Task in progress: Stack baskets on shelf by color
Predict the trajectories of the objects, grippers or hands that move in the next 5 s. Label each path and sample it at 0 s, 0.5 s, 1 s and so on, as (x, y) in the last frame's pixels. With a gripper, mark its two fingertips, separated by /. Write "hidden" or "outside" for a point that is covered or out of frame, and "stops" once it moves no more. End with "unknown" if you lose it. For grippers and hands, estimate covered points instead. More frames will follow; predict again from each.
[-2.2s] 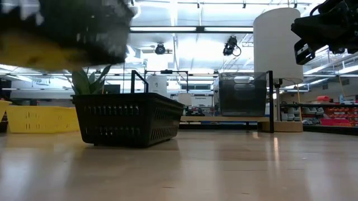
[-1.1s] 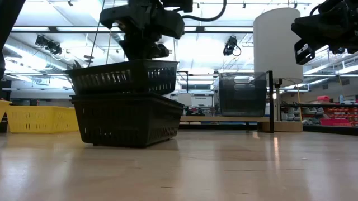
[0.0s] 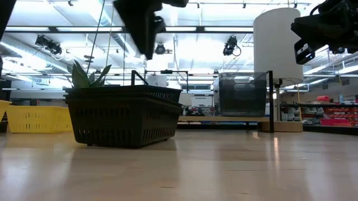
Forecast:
black slotted basket: (124, 109) (124, 109) (124, 112) (126, 112) (130, 96) (174, 74) (188, 90) (195, 99) (197, 103) stops
black slotted basket: (124, 117) (124, 117) (124, 117) (126, 116) (130, 100) (174, 77) (189, 92) (195, 101) (197, 104) stops
black slotted basket: (124, 122) (124, 122) (124, 122) (126, 121) (131, 104) (175, 79) (189, 94) (195, 103) (197, 106) stops
robot's left gripper: (147, 60)/(141, 54) (128, 86)/(107, 83) (126, 100)/(101, 101) (116, 110)/(103, 111) (125, 81)/(124, 81) (173, 64)/(173, 64) (189, 83)/(189, 83) (196, 95)/(197, 95) (198, 89)/(200, 91) (184, 68)/(184, 65) (127, 41)/(125, 33)

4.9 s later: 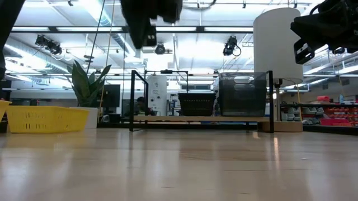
yellow slotted basket: hidden hidden hidden hidden hidden hidden hidden hidden hidden (1, 57) (1, 94)
robot's left gripper: (138, 50)/(136, 42) (80, 20)/(75, 16) outside outside outside outside outside outside outside outside outside

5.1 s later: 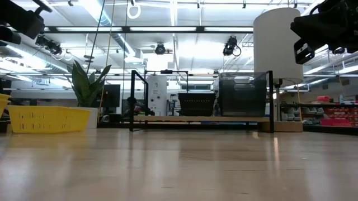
yellow slotted basket: (49, 119) (49, 119) (48, 119) (48, 119) (59, 119) (71, 96) (30, 49) (0, 49) (0, 83) (0, 98) (20, 105)
yellow slotted basket: (1, 111) (1, 111) (1, 111) (1, 111) (1, 111) (1, 111) (1, 111) (1, 111) (1, 111) (1, 111) (20, 115)
yellow slotted basket: (1, 103) (1, 103) (1, 103) (1, 103) (1, 103) (1, 103) (1, 103) (1, 103) (1, 103) (1, 104) (20, 110)
robot's left gripper: outside (43, 86)/(43, 89) (82, 96)/(88, 97) (70, 118)/(78, 120) (74, 119)/(74, 119) (79, 99)/(80, 99) (10, 12)/(9, 11) outside outside outside outside

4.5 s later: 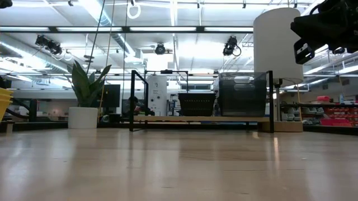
yellow slotted basket: (0, 98) (20, 105) (47, 109) (68, 111) (68, 111) (68, 111) (89, 99) (136, 78) (150, 88) (137, 96) (126, 109)
yellow slotted basket: (1, 111) (20, 115) (47, 117) (68, 118) (68, 118) (68, 118) (90, 106) (138, 85) (152, 96) (138, 104) (126, 118)
yellow slotted basket: (1, 104) (20, 110) (47, 113) (68, 114) (68, 114) (68, 114) (90, 102) (137, 82) (151, 92) (137, 100) (126, 114)
robot's left gripper: outside outside (125, 99)/(126, 105) (117, 79)/(112, 78) (60, 85)/(43, 85) (49, 106)/(27, 109) (60, 108)/(55, 108) (155, 52)/(155, 52) (160, 65)/(160, 64) (136, 86)/(135, 86) (126, 90)/(112, 79)

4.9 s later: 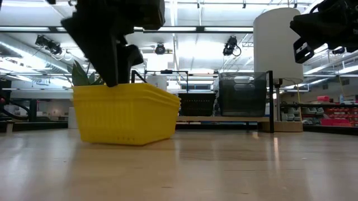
yellow slotted basket: (126, 109) (126, 109) (127, 103) (130, 85) (148, 74) (171, 63) (169, 73) (166, 82) (164, 90) (162, 95) (161, 101)
yellow slotted basket: (126, 118) (126, 118) (127, 111) (130, 94) (149, 80) (171, 68) (169, 76) (167, 86) (164, 93) (162, 99) (161, 104)
yellow slotted basket: (126, 114) (126, 114) (127, 107) (130, 89) (149, 77) (171, 65) (169, 74) (166, 84) (164, 92) (162, 97) (161, 102)
robot's left gripper: (124, 95)/(112, 87) (117, 112)/(104, 110) (104, 129)/(101, 130) (109, 109)/(109, 109) (160, 54)/(160, 54) (168, 69)/(168, 69) (167, 76)/(167, 76) (156, 94)/(156, 94) (162, 95)/(162, 95) (159, 99)/(159, 99) (157, 106)/(157, 106)

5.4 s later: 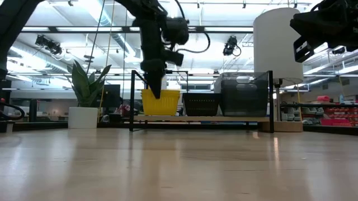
robot's left gripper: (159, 98)/(158, 99) (183, 34)/(183, 30) (145, 18)/(144, 15) (109, 12)/(106, 9) (106, 21)/(104, 18) (104, 26)/(102, 23) (83, 17)/(79, 15) (71, 20)/(67, 16) stops
robot's right gripper: (293, 18)/(289, 22) (293, 18)/(289, 22) (293, 18)/(289, 22) (293, 18)/(289, 22) (279, 45)/(276, 48) (275, 59)/(274, 61) stops

